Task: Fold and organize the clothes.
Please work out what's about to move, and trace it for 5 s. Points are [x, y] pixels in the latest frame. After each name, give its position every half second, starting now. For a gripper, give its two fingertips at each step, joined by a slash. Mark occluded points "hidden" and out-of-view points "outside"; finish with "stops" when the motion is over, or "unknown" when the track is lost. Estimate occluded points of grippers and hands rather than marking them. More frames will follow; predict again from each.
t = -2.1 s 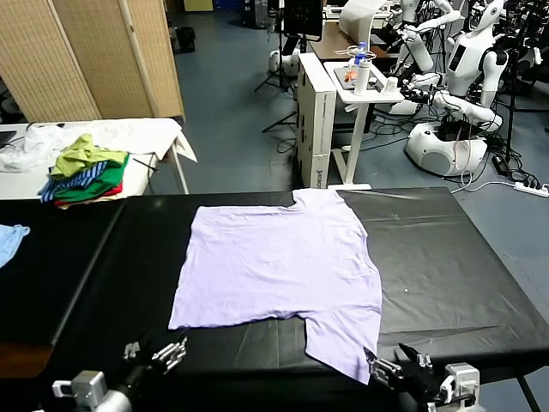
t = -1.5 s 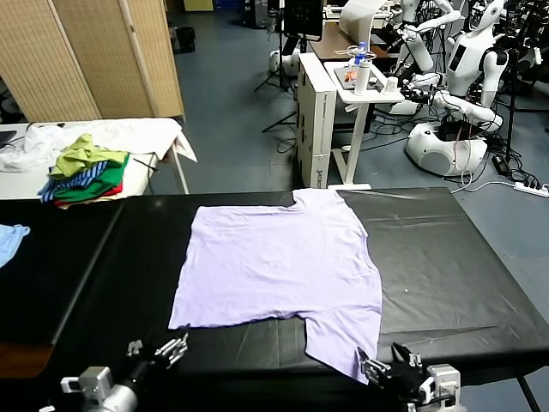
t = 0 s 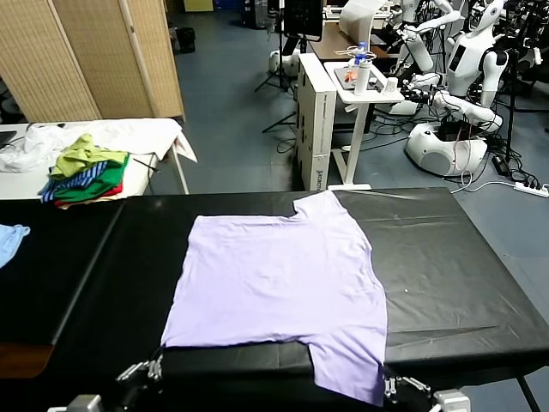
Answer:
lavender T-shirt: [287, 288] [284, 282] [281, 264] [280, 260] [279, 259] [279, 259] [279, 259] [277, 263] [273, 277] [269, 297] [268, 299]
robot's left gripper: [165, 343]/[169, 343] [165, 322]/[169, 322] [168, 287]/[172, 286] [171, 278]/[174, 278] [168, 280]/[174, 281] [158, 296]/[191, 296] [159, 300]/[188, 300] [169, 304]/[172, 304] [157, 324]/[161, 325] [143, 345]/[151, 346] [116, 347]/[158, 347]
robot's right gripper: [382, 348]/[378, 349] [376, 287]/[373, 287] [361, 260]/[358, 260] [357, 256]/[354, 257] [360, 263]/[344, 267] [386, 281]/[354, 288] [379, 290]/[359, 294] [373, 304]/[370, 305] [380, 329]/[377, 330] [387, 343]/[366, 351] [395, 294]/[359, 305]

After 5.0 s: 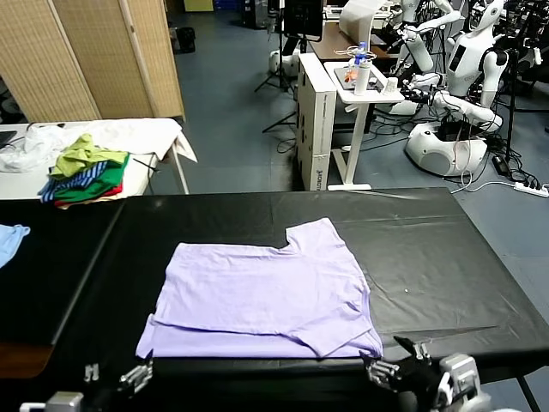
lavender T-shirt: [268, 299] [268, 299] [268, 299] [268, 299] [267, 299] [267, 298] [266, 298] [265, 299] [262, 304] [260, 314] [258, 319]
robot's left gripper: [116, 347]/[158, 347] [147, 285]/[179, 281] [160, 247]/[189, 245] [168, 242]/[196, 241] [169, 244]/[193, 243] [182, 247]/[187, 246] [182, 243]/[185, 243] [170, 243]/[173, 243] [167, 259]/[170, 259] [161, 282]/[164, 283] [159, 301]/[162, 301]
robot's right gripper: [395, 294]/[359, 305] [381, 239]/[351, 247] [366, 229]/[338, 235] [353, 228]/[326, 233] [346, 233]/[329, 236] [336, 234]/[333, 235] [336, 224]/[334, 225] [345, 225]/[343, 225] [358, 257]/[355, 257] [358, 288]/[355, 289] [354, 303]/[351, 304]

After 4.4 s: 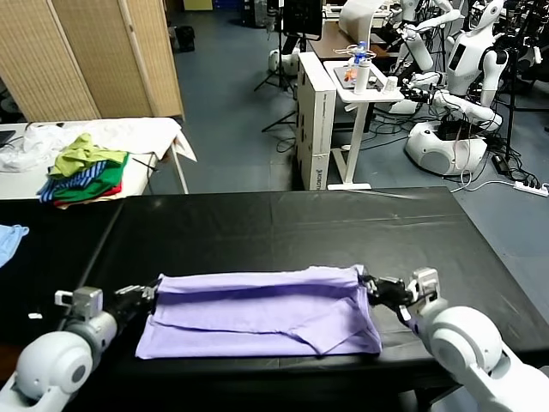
lavender T-shirt: [261, 313] [258, 318] [256, 323] [254, 327] [254, 327] [254, 327] [256, 325] [265, 317] [274, 306] stops
robot's left gripper: [163, 278]/[166, 278] [158, 299]/[161, 299] [154, 306]/[157, 307] [147, 322]/[156, 323] [127, 306]/[164, 308] [144, 295]/[177, 293] [145, 300]/[167, 298] [160, 297]/[163, 297] [180, 274]/[183, 274] [180, 263]/[193, 264] [152, 279]/[185, 278]
robot's right gripper: [358, 283]/[356, 284] [354, 302]/[352, 303] [350, 307]/[347, 308] [355, 302]/[341, 309] [377, 274]/[346, 282] [368, 272]/[338, 275] [357, 273]/[342, 274] [359, 266]/[356, 266] [374, 263]/[371, 263] [384, 260]/[359, 261] [397, 259]/[365, 261]

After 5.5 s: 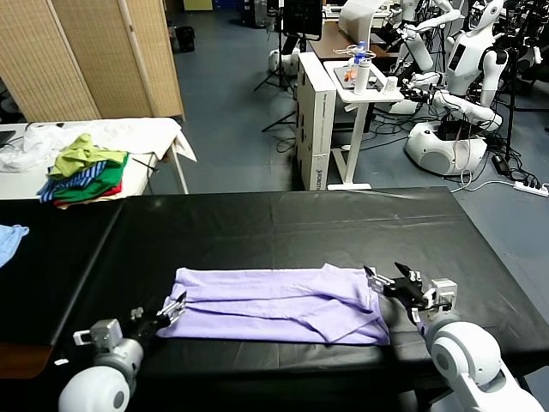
lavender T-shirt: [274, 305] [274, 305] [253, 304] [217, 303] [197, 302] [224, 303] [231, 304] stops
robot's left gripper: [157, 295]/[189, 290] [171, 298]/[190, 294] [178, 297]/[182, 296] [121, 288]/[125, 288] [108, 275]/[112, 275] [198, 281]/[202, 280] [237, 282]/[241, 281] [256, 281]/[259, 280] [260, 287]/[270, 285] [231, 270]/[263, 267] [174, 266]/[209, 268]
robot's right gripper: [396, 260]/[364, 262] [396, 259]/[363, 261] [397, 258]/[364, 261] [398, 260]/[366, 262] [404, 264]/[372, 266] [409, 277]/[376, 278] [405, 282]/[372, 283] [406, 284]/[372, 285] [390, 284]/[358, 289] [345, 282]/[314, 297] [302, 300]/[273, 317]

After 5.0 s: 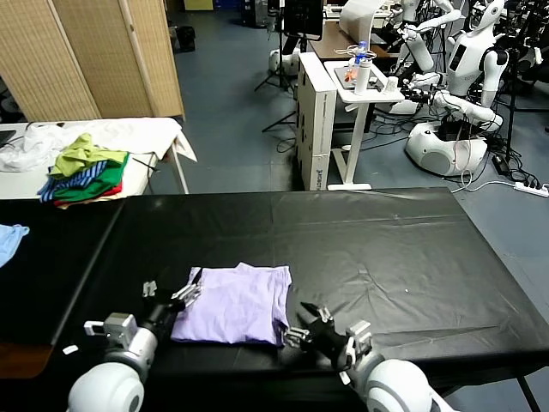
lavender T-shirt: [234, 305] [237, 306] [238, 306] [238, 306] [238, 306] [239, 306] [197, 303] [156, 300] [149, 299] [189, 297] [216, 308]
robot's left gripper: [174, 266]/[209, 268] [161, 270]/[196, 271] [159, 278]/[194, 277] [172, 293]/[202, 286] [179, 297]/[202, 287] [194, 293]/[196, 291] [166, 282]/[169, 281] [93, 268]/[97, 268] [136, 261]/[140, 260] [219, 272]/[222, 271] [239, 282]/[260, 278]
robot's right gripper: [302, 300]/[273, 317] [283, 317]/[280, 319] [305, 300]/[283, 310] [348, 272]/[317, 280] [352, 269]/[320, 277] [353, 270]/[321, 277] [356, 268]/[325, 275] [355, 270]/[324, 276] [358, 274]/[326, 280] [353, 279]/[322, 286] [338, 281]/[308, 288]

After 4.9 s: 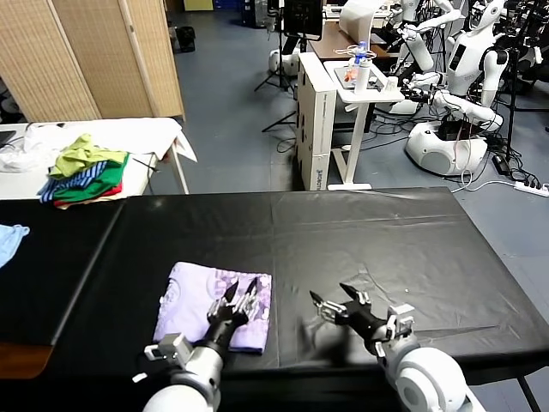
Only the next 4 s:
lavender T-shirt: [216, 308] [216, 308] [224, 308] [243, 307] [259, 306] stops
robot's left gripper: [241, 282]/[254, 279] [208, 271]/[241, 268] [182, 276]/[218, 274] [171, 278]/[207, 275] [170, 277]/[206, 274] [164, 282]/[201, 280] [147, 304]/[185, 301] [132, 317]/[173, 314] [127, 337]/[169, 334]
robot's right gripper: [344, 280]/[313, 287] [305, 293]/[275, 300] [270, 306]/[252, 311] [290, 303]/[287, 304] [335, 285]/[309, 293] [355, 273]/[324, 282] [388, 271]/[353, 280] [407, 304]/[369, 312] [418, 332]/[378, 338]

